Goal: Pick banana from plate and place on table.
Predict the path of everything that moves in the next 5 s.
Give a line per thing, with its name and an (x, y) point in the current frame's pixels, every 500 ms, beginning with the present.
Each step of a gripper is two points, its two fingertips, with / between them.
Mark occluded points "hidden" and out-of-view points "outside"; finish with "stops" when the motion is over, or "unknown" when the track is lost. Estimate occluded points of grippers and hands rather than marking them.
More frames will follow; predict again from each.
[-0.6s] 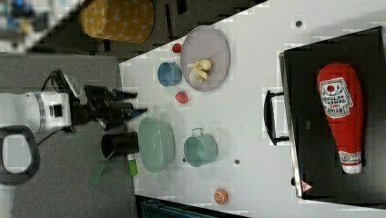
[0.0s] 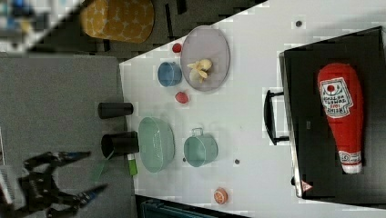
peeled toy banana: (201, 67) (201, 67) (201, 67) (201, 67) (201, 67) (200, 67) (200, 67) (200, 66) (197, 67) (179, 81) (161, 95)
black robot gripper: (91, 154)/(108, 185) (123, 126)/(138, 152) (155, 99)/(168, 119) (177, 76)/(188, 95) (185, 60)/(196, 79) (191, 57)/(202, 77) (196, 61)/(208, 80) (197, 61)/(206, 74) (195, 63)/(202, 71) (177, 77)/(184, 86) (158, 90)/(167, 100)

